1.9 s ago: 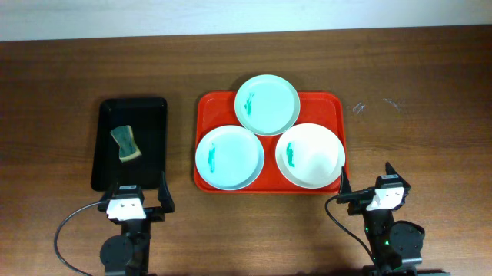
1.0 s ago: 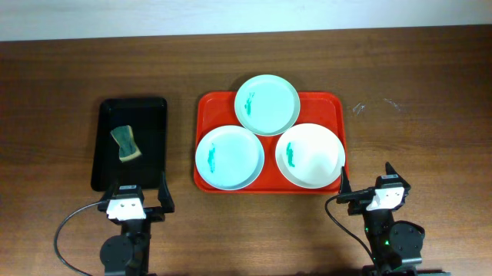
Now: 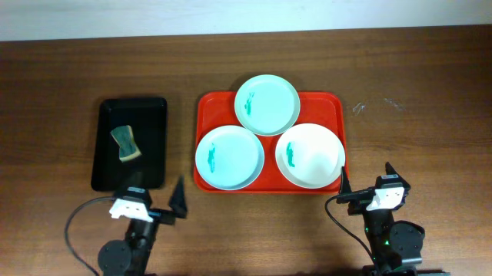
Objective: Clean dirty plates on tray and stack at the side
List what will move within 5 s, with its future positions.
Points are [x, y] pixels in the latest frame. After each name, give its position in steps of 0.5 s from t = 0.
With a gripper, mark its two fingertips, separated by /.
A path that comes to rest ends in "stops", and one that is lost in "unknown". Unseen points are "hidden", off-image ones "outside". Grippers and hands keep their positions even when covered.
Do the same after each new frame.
green and yellow sponge: [126, 143] [126, 143] [126, 143] [126, 143] [126, 143] [126, 143] [126, 144] [127, 145] [127, 146] [128, 144] [112, 125]
robot's left gripper: [142, 169]/[181, 176] [140, 161]/[185, 184] [136, 119]/[176, 119] [95, 140]/[127, 118] [109, 143]/[133, 124] [112, 138]/[129, 127] [112, 146]/[140, 127] [131, 154]/[133, 153] [110, 155]/[138, 139] [126, 146]/[126, 146] [108, 108]/[108, 108]

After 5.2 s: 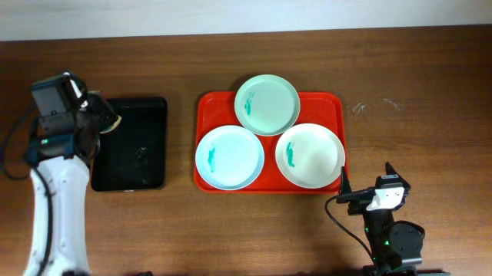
green and yellow sponge: [101, 113] [147, 139] [197, 133] [239, 158] [231, 159] stops
robot's left gripper: [100, 108]/[100, 108] [128, 120]/[128, 120] [211, 133]/[211, 133] [241, 158]/[241, 158] [217, 137]/[252, 132] [128, 147]/[165, 129] [128, 159]/[164, 139] [129, 159]/[165, 140] stops
robot's right gripper: [343, 168]/[384, 164] [343, 168]/[384, 164] [343, 168]/[384, 164] [343, 168]/[384, 164] [343, 168]/[384, 164] [344, 168]/[384, 163] [319, 233]/[355, 190] [321, 180]/[351, 144] [266, 143]/[292, 140] [254, 147]/[267, 146] [254, 153]/[265, 152]

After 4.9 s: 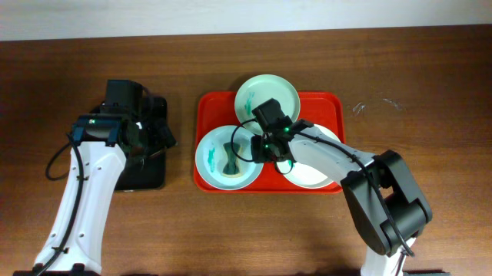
green and yellow sponge: [231, 159] [231, 159] [231, 159] [231, 159] [230, 159] [214, 155] [219, 146] [217, 142] [214, 138] [215, 141] [222, 153]
robot's left gripper: [131, 159]/[167, 140] [169, 152]/[178, 149] [207, 157]/[220, 156] [231, 158]/[240, 158] [230, 159]/[233, 159] [206, 153]/[206, 153] [218, 142]/[218, 142] [211, 148]/[211, 148] [194, 135]/[194, 135] [215, 154]/[215, 154] [209, 157]/[209, 157]

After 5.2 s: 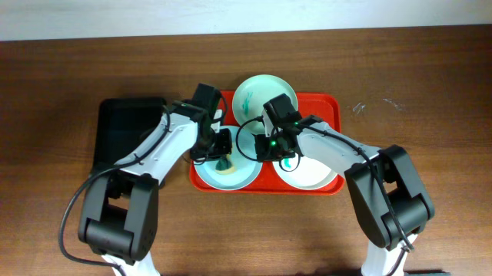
green and yellow sponge: [224, 158] [213, 162] [187, 143] [151, 137] [135, 140] stops
light blue plate: [228, 157] [227, 156] [231, 157] [237, 123] [254, 100] [281, 100] [308, 100] [377, 113] [386, 122] stops
robot's left gripper: [225, 156]/[225, 156] [205, 161]/[205, 161] [188, 137]/[188, 137] [137, 134]/[137, 134] [131, 135]/[131, 135] stops
robot's right gripper: [259, 155]/[259, 155] [259, 154]/[259, 154] [263, 151]/[264, 151] [270, 117]/[270, 117] [263, 77]/[263, 77] [258, 102]/[258, 102] [347, 102]/[347, 102] [419, 131]/[419, 131] [407, 118]/[420, 129] [301, 82]/[324, 79] [286, 103]/[304, 99]

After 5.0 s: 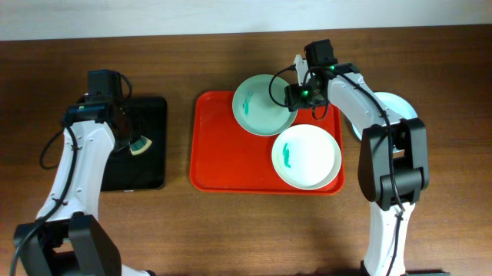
green and yellow sponge: [135, 140] [135, 139] [136, 138] [139, 140] [138, 140] [151, 136] [188, 134] [215, 139] [217, 139] [211, 132] [215, 134]
pale green plate: [265, 105] [259, 110] [233, 135] [230, 145] [228, 145] [226, 144] stops
robot's left gripper: [132, 134]/[132, 134] [132, 134]/[132, 134] [131, 132]/[131, 132] [132, 139]/[132, 139] [131, 146]/[131, 146] [142, 124]/[142, 124] [193, 127]/[193, 127] [218, 141]/[218, 141] [208, 138]/[208, 138] [216, 129]/[216, 129] [216, 131]/[216, 131]
robot's right gripper: [286, 103]/[304, 99] [290, 104]/[290, 104] [257, 125]/[258, 125] [259, 135]/[259, 135] stops

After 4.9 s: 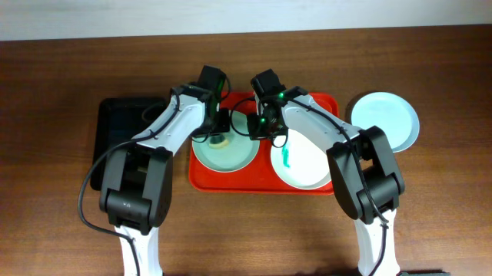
green and yellow sponge: [218, 133] [203, 137] [181, 130] [151, 129] stops
pale green plate: [226, 141] [224, 141] hidden hidden [250, 102] [276, 98] [318, 105] [366, 117] [385, 121] stops
robot's left gripper: [217, 130]/[217, 130] [196, 136]/[196, 136] [173, 118]/[173, 118] [147, 125]/[147, 125] stops
robot's right gripper: [256, 135]/[256, 135] [254, 135]/[255, 135] [260, 126]/[260, 126] [261, 94]/[261, 94] [252, 79]/[252, 79] [288, 94]/[288, 94] [397, 106]/[397, 106] [414, 130]/[418, 132] [367, 103]/[396, 113] [299, 140]/[329, 128] [310, 154]/[338, 144]

